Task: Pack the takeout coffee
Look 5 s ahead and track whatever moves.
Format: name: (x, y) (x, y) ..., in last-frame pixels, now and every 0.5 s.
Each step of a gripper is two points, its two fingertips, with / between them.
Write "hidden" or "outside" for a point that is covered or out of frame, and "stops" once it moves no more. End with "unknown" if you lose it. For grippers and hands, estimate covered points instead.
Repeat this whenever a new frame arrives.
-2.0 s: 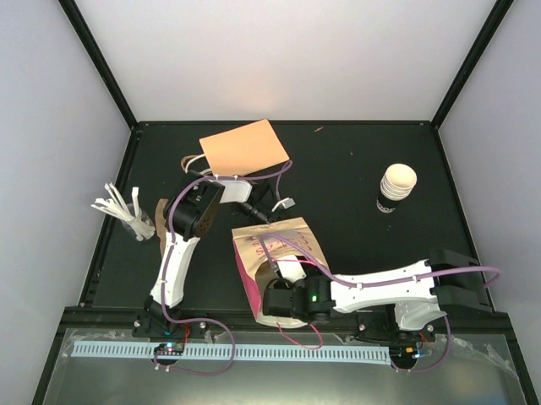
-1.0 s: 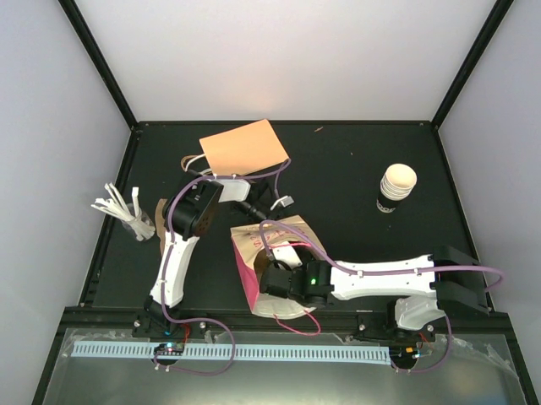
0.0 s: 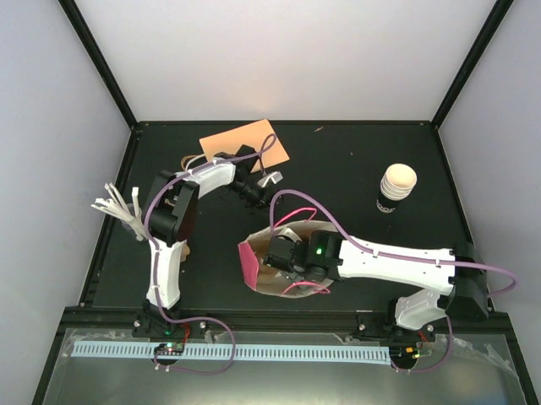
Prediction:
pink and cream paper bag: (287, 258) (291, 264) (292, 264) (294, 263) (294, 262) (294, 262) (292, 254) (285, 217) (277, 176) (276, 171) (276, 170)
coffee cup with black lid: hidden hidden (300, 271) (301, 271) (302, 271) (302, 271) (302, 271) hidden hidden (285, 171) (285, 171)
left gripper: (267, 208)/(275, 201) (258, 203)/(264, 195) (251, 205)/(254, 197) (246, 208)/(252, 200) (266, 221)/(272, 215) (286, 226)/(291, 221) (284, 215)/(288, 212) (270, 177)/(273, 173) (252, 146)/(254, 142) (255, 142)/(257, 137) (254, 134)/(256, 128)
right gripper: (282, 264)/(305, 258) (286, 274)/(309, 269) (285, 270)/(309, 267) (282, 253)/(304, 259) (300, 203)/(311, 229) (331, 173)/(337, 209) (333, 171)/(338, 208) (341, 167)/(342, 203) (341, 168)/(342, 202) (335, 173)/(337, 203) (338, 179)/(340, 209)

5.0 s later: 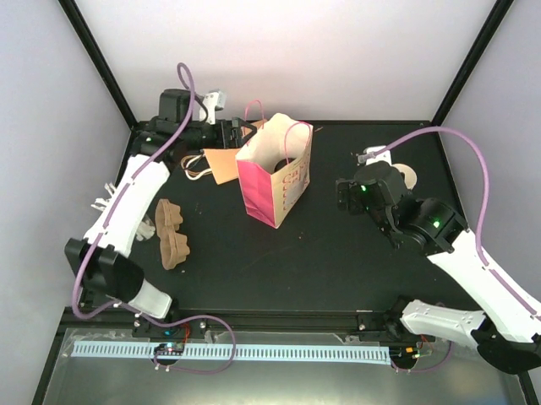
brown pulp cup carrier: (172, 234) (172, 234) (172, 234) (175, 233) (179, 231) (187, 230) stops
left gripper: (254, 133)/(256, 127) (222, 164)/(225, 155) (199, 224)/(202, 204) (197, 233)/(193, 214) (199, 234)/(191, 215) (206, 220)/(199, 200) (203, 222)/(196, 202) (185, 222)/(178, 199) (159, 200)/(151, 177) (153, 193)/(146, 170) (154, 191)/(149, 169)
right gripper: (338, 180)/(340, 209) (339, 187)/(341, 217) (334, 204)/(335, 232) (336, 206)/(336, 234) (339, 201)/(338, 228) (343, 185)/(341, 207) (319, 189)/(316, 213) (321, 195)/(319, 219) stops

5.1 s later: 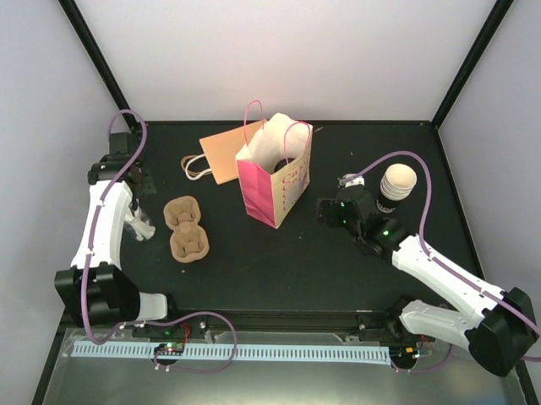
white wrapped straw: (137, 212) (133, 203) (136, 175) (183, 146) (239, 139) (250, 138) (260, 149) hidden hidden hidden hidden
left gripper: (155, 191)/(150, 169) (140, 187)/(136, 170) (128, 175)/(125, 166) (155, 147)/(153, 136) (209, 133)/(210, 121) (231, 130)/(233, 118) (249, 138)/(253, 128) (245, 152)/(251, 139) (219, 189)/(222, 170) (212, 217)/(201, 201) (191, 205)/(152, 200)
right gripper: (319, 199)/(318, 222) (318, 200)/(317, 222) (317, 200)/(317, 223) (320, 198)/(320, 222) (326, 197)/(324, 221) (330, 196)/(328, 220) (332, 196)/(330, 219) (335, 194)/(333, 218) (338, 195)/(336, 223) (343, 201)/(343, 229) (363, 191)/(363, 216)

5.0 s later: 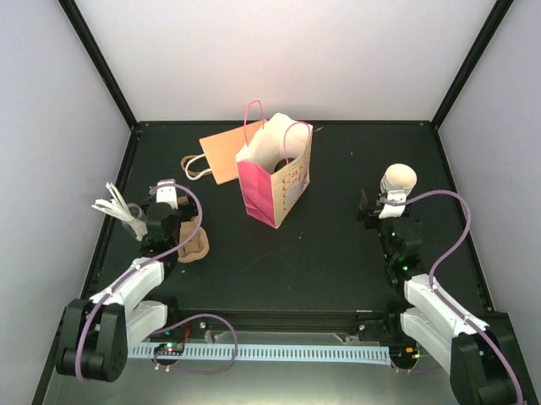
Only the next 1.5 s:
stack of paper cups: (396, 187) (396, 187) (398, 184) (401, 178)
left gripper: (191, 205)/(152, 201) (199, 205)/(154, 193) (201, 203)/(159, 191) (203, 197)/(159, 186)
right gripper: (363, 191)/(360, 217) (362, 194)/(405, 202) (368, 191)/(412, 198) (371, 181)/(417, 191)

